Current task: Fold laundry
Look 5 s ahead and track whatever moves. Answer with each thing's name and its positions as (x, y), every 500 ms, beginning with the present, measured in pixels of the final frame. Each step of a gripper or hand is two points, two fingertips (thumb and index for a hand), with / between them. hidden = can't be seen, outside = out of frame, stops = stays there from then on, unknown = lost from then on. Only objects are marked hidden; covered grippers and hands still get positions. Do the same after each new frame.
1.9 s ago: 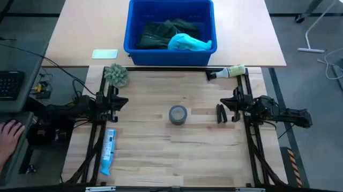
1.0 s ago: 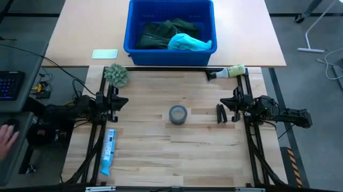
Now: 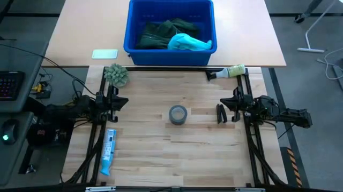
hand on the left: outside (3, 148)/(0, 128) (6, 145)/(6, 123) (7, 143)/(7, 122) (7, 143)/(5, 120) (7, 143)/(4, 119) outside outside outside outside outside
robot's right gripper: (220, 100)/(220, 100) (220, 100)/(220, 100) (220, 100)/(220, 100) (220, 100)/(220, 100) (220, 100)/(220, 100) (220, 100)/(220, 100) (220, 100)/(220, 100) (220, 100)/(220, 100) (220, 100)/(220, 100) (222, 98)/(222, 98) (234, 84)/(234, 84)

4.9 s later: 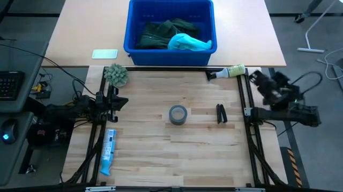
hand on the left: outside outside outside outside outside outside (113, 172)/(105, 167) (116, 160)/(107, 155) (120, 158)/(110, 153) stops
hand on the right: outside outside outside outside outside outside outside outside (236, 189)/(245, 184) (229, 161)/(241, 156) (220, 151)/(231, 147)
robot's left gripper: (128, 100)/(128, 100) (129, 100)/(129, 100) (115, 85)/(115, 85) (103, 72)/(103, 72) (107, 51)/(108, 52) (118, 38)/(124, 39) (121, 37)/(127, 36) (122, 43)/(127, 42) (126, 47)/(132, 47) stops
robot's right gripper: (254, 74)/(254, 74) (210, 93)/(210, 93) (204, 61)/(204, 61) (201, 55)/(201, 55) (211, 35)/(211, 35) (215, 34)/(215, 34) (217, 40)/(217, 40) (221, 37)/(221, 37) (219, 23)/(219, 23) (217, 29)/(220, 29) (211, 35)/(216, 35)

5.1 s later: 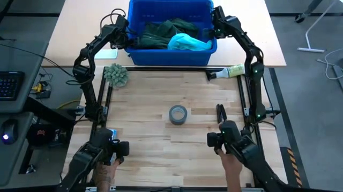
blue plastic bin: (170, 31) (170, 31) (173, 33) (174, 36) (176, 49) (174, 51) (173, 54) stops
turquoise garment: (188, 43) (188, 43) (191, 42) (193, 45) (195, 54) (193, 60) (191, 65) (190, 67) (190, 65) stops
dark green garment: (167, 35) (167, 35) (170, 35) (170, 38) (172, 50) (170, 53) (169, 56) stops
hand on the left: (119, 159)/(110, 154) (116, 161)/(110, 156) (115, 163)/(108, 158) (111, 178)/(105, 173) outside outside outside outside outside outside outside
hand on the right: (218, 150)/(229, 146) (221, 151)/(227, 147) (227, 157)/(233, 152) (234, 175)/(240, 170) (233, 188)/(240, 183) outside outside outside outside outside outside
robot's left gripper: (127, 48)/(132, 47) (129, 47)/(131, 47) (131, 41)/(132, 41) (130, 47)/(131, 47) (129, 63)/(132, 63) (124, 67)/(131, 68) (124, 64)/(132, 65) (126, 56)/(135, 57) (151, 44)/(158, 46) (154, 48)/(160, 52) (153, 49)/(159, 53)
robot's right gripper: (211, 37)/(216, 37) (211, 39)/(213, 39) (214, 36)/(216, 36) (217, 44)/(219, 44) (216, 50)/(218, 49) (210, 51)/(216, 50) (211, 50)/(218, 49) (211, 49)/(218, 48) (199, 51)/(205, 49) (197, 67)/(200, 61) (192, 68)/(195, 62)

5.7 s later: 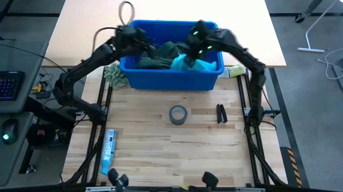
blue plastic bin: (172, 55) (172, 55) (172, 55) (172, 55) (172, 55) (172, 54) (172, 47) (172, 36) (173, 34) stops
turquoise garment: (192, 64) (189, 92) (186, 119) (183, 147) stops
dark green garment: (168, 57) (169, 57) (169, 57) (169, 57) (169, 57) (169, 56) (170, 48) (170, 37) stops
robot's left gripper: (152, 39)/(158, 43) (131, 14)/(138, 19) (128, 25)/(133, 28) (125, 51)/(130, 55) (142, 71)/(146, 78) (158, 82)/(158, 83) (157, 68)/(157, 68) (153, 65)/(153, 65) (150, 62)/(150, 62) (158, 81)/(158, 81) (158, 97)/(159, 100)
robot's right gripper: (186, 57)/(186, 57) (203, 26)/(203, 26) (184, 79)/(184, 79) (184, 93)/(184, 93) (193, 78)/(193, 78) (194, 88)/(194, 88) (193, 67)/(193, 67) (197, 58)/(197, 58) (194, 60)/(194, 60) (195, 78)/(195, 78) (201, 99)/(203, 94)

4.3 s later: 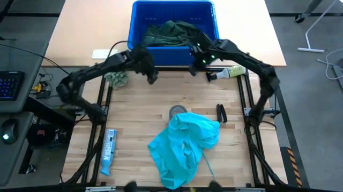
gray tape roll: (178, 115) (178, 115) (178, 115) (178, 115) (185, 112) (196, 109) (197, 108) (198, 108) (207, 107) (209, 107) (213, 99)
robot's left gripper: (158, 73)/(158, 73) (158, 95)/(158, 96) (166, 100)/(168, 106) (161, 108)/(161, 108) (168, 117)/(168, 117) (189, 85)/(189, 85) (183, 106)/(183, 106) (186, 111)/(186, 111) (200, 95)/(200, 95) (179, 59)/(179, 59) (167, 50)/(167, 50)
robot's right gripper: (191, 70)/(191, 70) (199, 91)/(201, 88) (210, 113)/(213, 106) (224, 114)/(224, 114) (225, 109)/(225, 109) (225, 107)/(225, 107) (224, 104)/(224, 104) (223, 104)/(223, 104) (220, 102)/(220, 102) (210, 103)/(210, 103) (212, 97)/(212, 97)

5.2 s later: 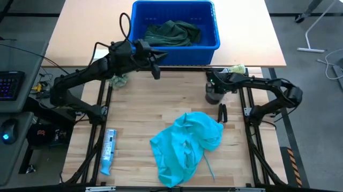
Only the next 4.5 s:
gray tape roll: (214, 95) (216, 93) (217, 91) (218, 89) (215, 88) (212, 87) stops
black stapler: (222, 113) (223, 112) (224, 112) (226, 110) (229, 106) (233, 101) stops
robot's left gripper: (167, 52)/(167, 52) (165, 54)/(165, 54) (164, 52)/(164, 52) (163, 53)/(163, 53) (163, 53)/(163, 53) (160, 58)/(160, 58) (151, 76)/(151, 76) (155, 111)/(155, 111) (167, 107)/(169, 110) (168, 105)/(170, 108)
robot's right gripper: (217, 90)/(217, 90) (216, 81)/(216, 81) (221, 118)/(221, 118) (220, 121)/(220, 121) (227, 103)/(227, 103) (220, 88)/(220, 88) (201, 87)/(201, 87) (207, 106)/(207, 106) (219, 125)/(219, 125) (223, 128)/(223, 128)

